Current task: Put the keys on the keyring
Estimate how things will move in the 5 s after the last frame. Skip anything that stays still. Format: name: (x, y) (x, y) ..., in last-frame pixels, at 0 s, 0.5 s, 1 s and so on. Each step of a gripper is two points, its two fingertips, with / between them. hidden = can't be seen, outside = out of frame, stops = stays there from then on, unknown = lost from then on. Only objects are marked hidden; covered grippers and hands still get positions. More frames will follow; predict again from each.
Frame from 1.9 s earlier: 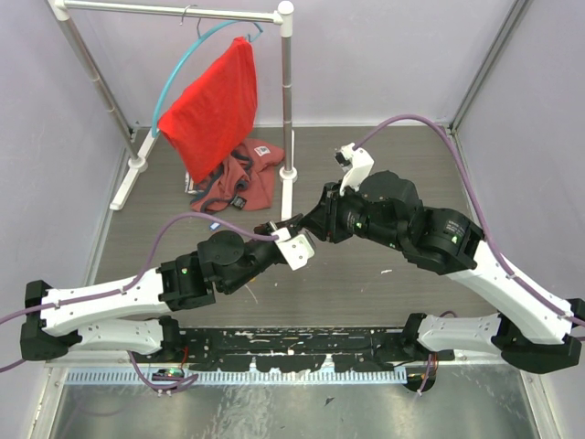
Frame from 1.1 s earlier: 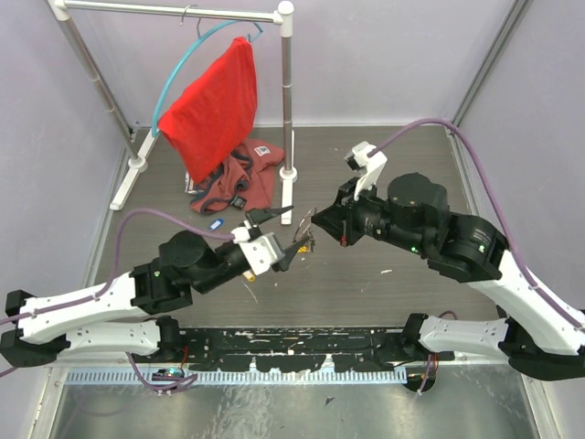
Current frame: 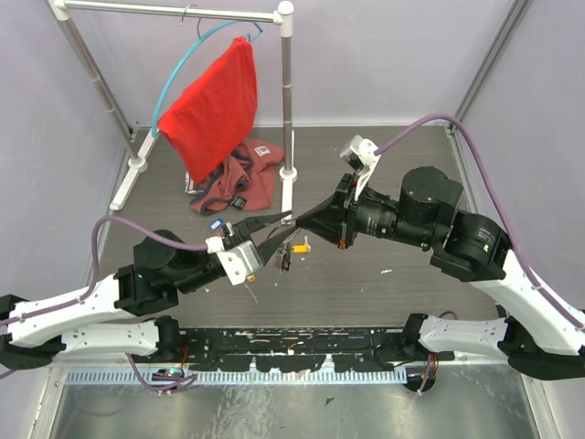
keyring with bunch of keys: (283, 249) (286, 246) (284, 243) (284, 242) (286, 242) (288, 243) (290, 244) (285, 240) (279, 236) stops
robot's left gripper: (293, 213)/(299, 224) (291, 213)/(297, 227) (296, 218)/(297, 221) (295, 215)/(296, 219) (296, 210)/(301, 221) (294, 209)/(298, 219) (295, 209)/(299, 220) (297, 216)/(297, 216) (289, 207)/(289, 207) (288, 206)/(288, 206) (292, 211)/(292, 211)
robot's right gripper: (298, 219)/(298, 219) (298, 219)/(298, 219) (299, 219)/(299, 219) (298, 218)/(298, 218) (299, 220)/(299, 220) (299, 219)/(299, 219) (298, 220)/(298, 220) (298, 218)/(301, 214) (326, 206)/(336, 198) (290, 220)/(301, 210) (290, 214)/(295, 210)

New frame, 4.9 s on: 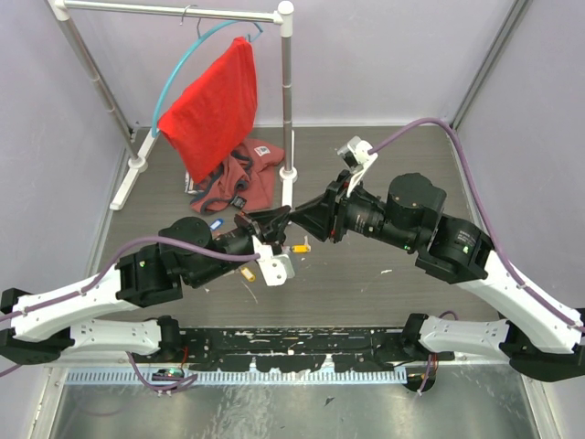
keyring with bunch of keys: (279, 238) (278, 239) (275, 238) (272, 237) (247, 224) (238, 222) (237, 223) (236, 224) (236, 225) (238, 226) (245, 223)
key with yellow tag: (302, 247) (302, 247) (302, 247) (302, 247) (302, 247) (302, 247) (302, 247) (302, 247) (302, 247) (303, 225) (302, 215)
robot's left gripper: (292, 211)/(292, 211) (292, 211)/(292, 211) (289, 215)/(289, 215) (282, 212)/(282, 212) (250, 194)/(250, 194) (244, 199)/(244, 199) (240, 200)/(240, 200) (239, 200)/(239, 200) (238, 200)/(238, 200) (239, 201)/(239, 201) (249, 199)/(249, 199)
robot's right gripper: (290, 214)/(295, 209) (290, 217)/(293, 213) (290, 216)/(290, 215) (308, 206)/(317, 197) (331, 194)/(339, 194) (311, 244)/(324, 244) (303, 249)/(314, 248) (302, 250)/(309, 250) (306, 250)/(309, 250) (310, 240)/(310, 240) (308, 211)/(308, 211)

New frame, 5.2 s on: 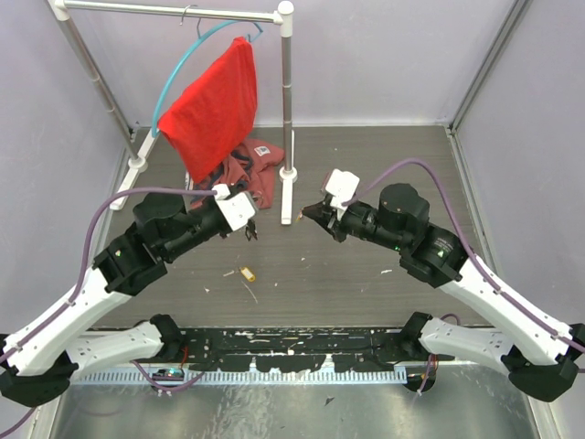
keyring with bunch of keys: (250, 219) (258, 213) (262, 210) (265, 207) (266, 206) (266, 206) (266, 208) (266, 208) (267, 210) (266, 226) (266, 245)
key with yellow tag: (300, 217) (295, 218) (291, 203) (283, 196) (280, 191) (277, 186) (277, 185) (278, 184) (279, 187) (282, 209) (286, 234)
robot's left gripper: (256, 195)/(256, 195) (265, 186)/(265, 186) (271, 184)/(271, 184) (270, 178)/(270, 178) (272, 179)/(272, 179) (272, 178)/(272, 178) (271, 178)/(271, 178) (271, 178)/(271, 178) (272, 180)/(272, 180) (275, 208)/(275, 208) (279, 234)/(279, 234)
robot's right gripper: (304, 209)/(304, 209) (297, 209)/(297, 209) (291, 197)/(291, 197) (284, 189)/(284, 189) (279, 184)/(279, 184) (277, 184)/(277, 184) (276, 182)/(276, 182) (279, 179)/(279, 179) (282, 179)/(282, 179) (285, 202)/(285, 202) (290, 228)/(290, 228)

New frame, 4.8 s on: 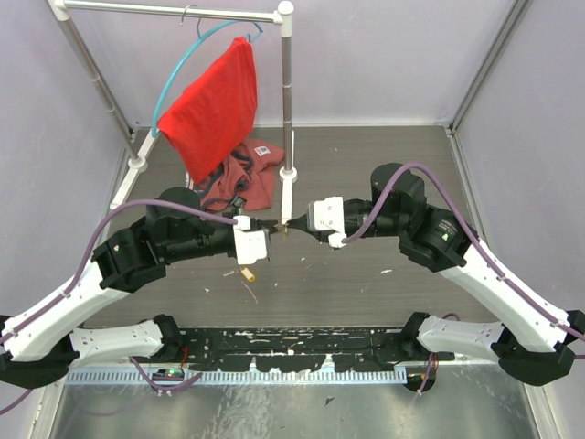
keyring with bunch of keys: (265, 242) (268, 252) (271, 256) (272, 261) (274, 264) (277, 268) (280, 245) (278, 230) stops
key with yellow tag: (285, 230) (288, 245) (291, 250) (294, 256) (294, 257) (299, 255) (298, 223) (291, 205) stops
robot's left gripper: (278, 227)/(278, 227) (282, 242)/(282, 242) (286, 248)/(286, 248) (287, 254)/(287, 254) (288, 257)/(288, 257) (294, 254)/(294, 254) (292, 221)/(292, 221) (284, 204)/(284, 204) stops
robot's right gripper: (289, 221)/(289, 221) (292, 235)/(292, 235) (294, 240)/(294, 240) (291, 245)/(291, 240) (298, 236)/(297, 221) (304, 225)/(307, 211) (310, 204)/(322, 194) (296, 197)/(307, 191) (285, 195)/(294, 194) (284, 191)/(289, 190) (283, 192)/(289, 192)

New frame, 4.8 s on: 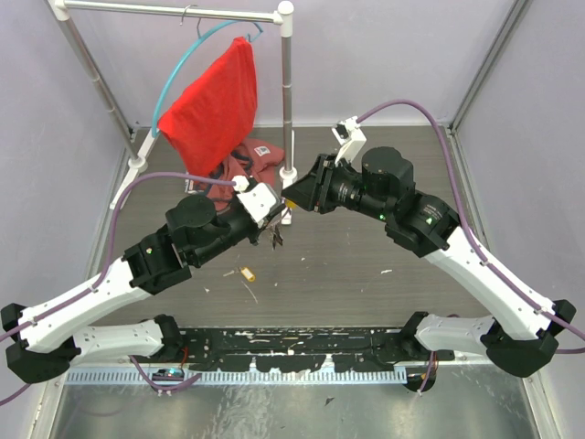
keyring with bunch of keys: (276, 230) (276, 229) (280, 227) (285, 225) (292, 229) (302, 244) (305, 247) (305, 230) (307, 231) (308, 226) (309, 234)
key with yellow tag: (290, 203) (288, 202) (284, 207) (295, 207) (301, 210) (303, 225) (303, 228) (318, 210) (317, 208) (319, 208) (318, 227)
robot's left gripper: (284, 203)/(284, 203) (284, 202)/(284, 202) (283, 199)/(290, 210) (275, 202)/(291, 228) (274, 210)/(288, 236) (283, 217)/(289, 235) (294, 222)/(297, 230) (286, 207)/(297, 230) (299, 203)/(310, 219) (305, 213)/(305, 213) (283, 223)/(283, 223)
robot's right gripper: (284, 191)/(290, 190) (282, 195)/(284, 194) (283, 195)/(283, 195) (290, 193)/(290, 193) (303, 194)/(303, 193) (301, 210)/(301, 210) (300, 215)/(300, 215) (317, 194)/(317, 194) (318, 191)/(318, 190) (319, 190)/(321, 189) (345, 180)/(359, 178)

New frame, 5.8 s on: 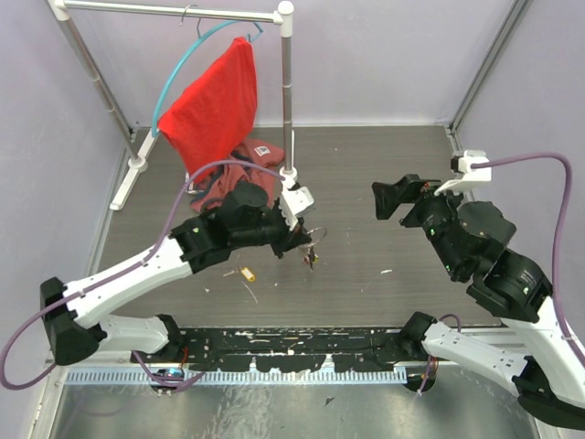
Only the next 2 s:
keyring with bunch of keys: (312, 249) (326, 261) (315, 261) stops
key with yellow tag: (315, 259) (331, 267) (335, 253) stops
robot's left gripper: (311, 237)/(311, 237) (329, 252)/(329, 252) (311, 235)/(319, 243) (243, 204)/(272, 210) (178, 217)/(213, 217)
robot's right gripper: (374, 182)/(412, 183) (379, 187)/(418, 189) (371, 195)/(409, 197) (366, 200)/(398, 207) (394, 195)/(427, 201)

